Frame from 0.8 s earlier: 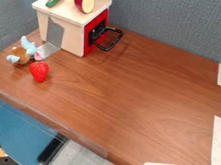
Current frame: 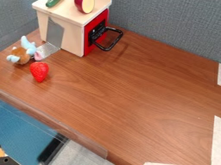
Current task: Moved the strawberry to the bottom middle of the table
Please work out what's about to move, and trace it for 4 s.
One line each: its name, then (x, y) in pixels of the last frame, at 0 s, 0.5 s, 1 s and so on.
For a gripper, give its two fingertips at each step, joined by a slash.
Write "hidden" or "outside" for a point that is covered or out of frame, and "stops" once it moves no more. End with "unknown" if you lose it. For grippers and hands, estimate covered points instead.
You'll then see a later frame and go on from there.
red strawberry: (39, 71) (39, 71) (39, 71) (39, 71) (37, 71) (44, 66) (73, 83) (85, 95) (98, 108)
black robot gripper: outside outside (18, 52)/(38, 63) (25, 66)/(44, 76) (26, 72)/(43, 81) (33, 67)/(50, 76) (61, 82)/(78, 95) (73, 94)/(90, 108) (86, 106)/(101, 121)

